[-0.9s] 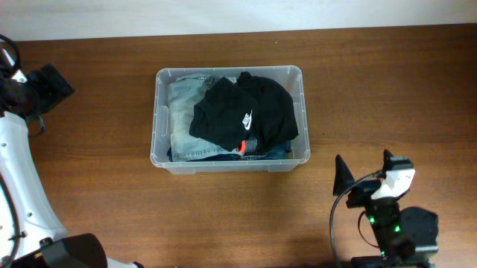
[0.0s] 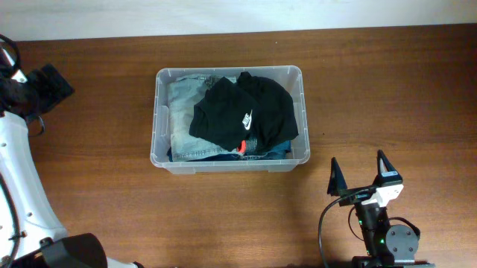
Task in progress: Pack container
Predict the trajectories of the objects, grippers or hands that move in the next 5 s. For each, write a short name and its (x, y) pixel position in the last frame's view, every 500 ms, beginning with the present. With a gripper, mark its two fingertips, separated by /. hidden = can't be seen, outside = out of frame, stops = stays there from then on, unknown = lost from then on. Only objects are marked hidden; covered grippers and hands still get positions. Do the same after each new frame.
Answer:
robot's left gripper: (28, 118)/(64, 89) (28, 118)/(64, 89) (28, 118)/(64, 89) (31, 123)/(67, 94) (69, 109)/(106, 88) (110, 138)/(153, 138) (129, 159)/(170, 167) (125, 169)/(166, 173) stops

